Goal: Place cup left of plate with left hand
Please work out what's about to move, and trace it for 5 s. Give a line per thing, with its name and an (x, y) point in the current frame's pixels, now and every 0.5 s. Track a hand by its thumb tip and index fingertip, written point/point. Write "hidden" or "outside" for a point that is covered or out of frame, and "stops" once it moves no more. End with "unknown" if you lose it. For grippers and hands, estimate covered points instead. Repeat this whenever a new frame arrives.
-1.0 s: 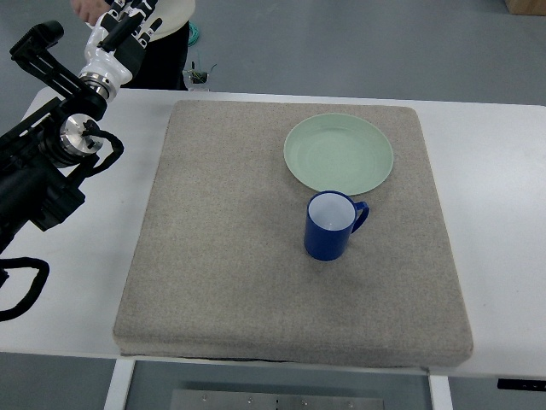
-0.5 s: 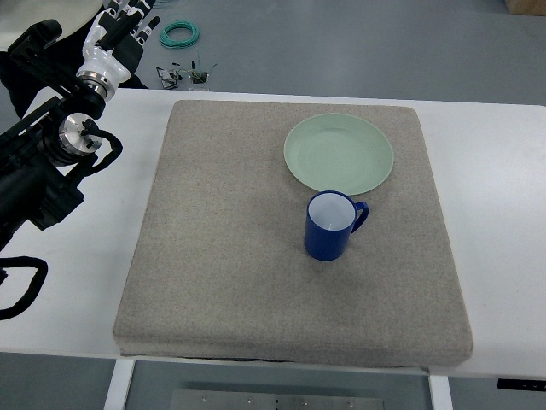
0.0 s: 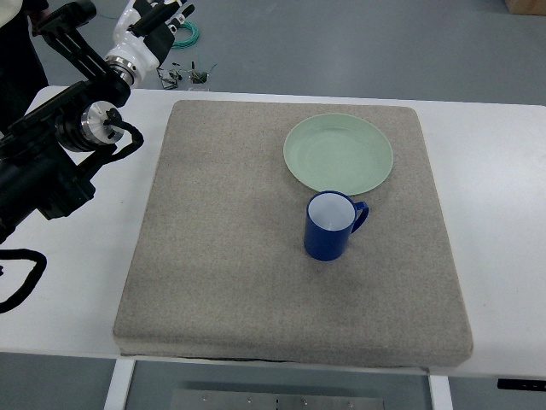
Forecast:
black and white robot hand: (177, 5)/(171, 0) (261, 79)/(257, 30) (264, 169)/(279, 104) (258, 212)/(280, 148) (272, 229)/(293, 166) (290, 245)/(313, 183) (300, 243)/(321, 183) (311, 243)/(331, 184) (322, 249)/(343, 189) (324, 245)/(342, 188) (332, 242)/(348, 196)

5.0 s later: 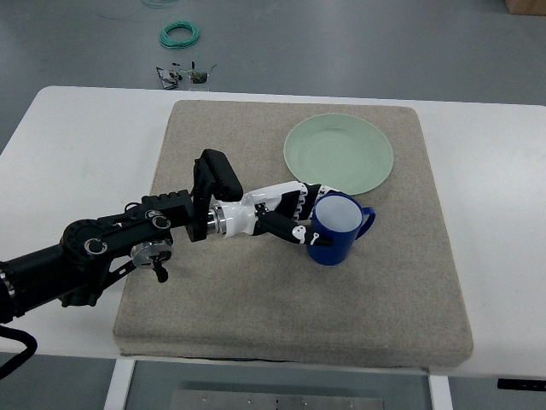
blue mug with white interior: (337, 229) (334, 208) (299, 154) (222, 102) (202, 109) (194, 114) (194, 122) stops
black and white robot hand: (332, 242)/(348, 196) (332, 217)/(341, 177) (300, 161)/(298, 125) (228, 105)/(211, 75) (209, 113)/(193, 83) (201, 120)/(185, 87) (201, 127)/(184, 97) (203, 128)/(187, 88) (203, 123)/(184, 80) (184, 107)/(162, 60) (161, 74)/(136, 25)

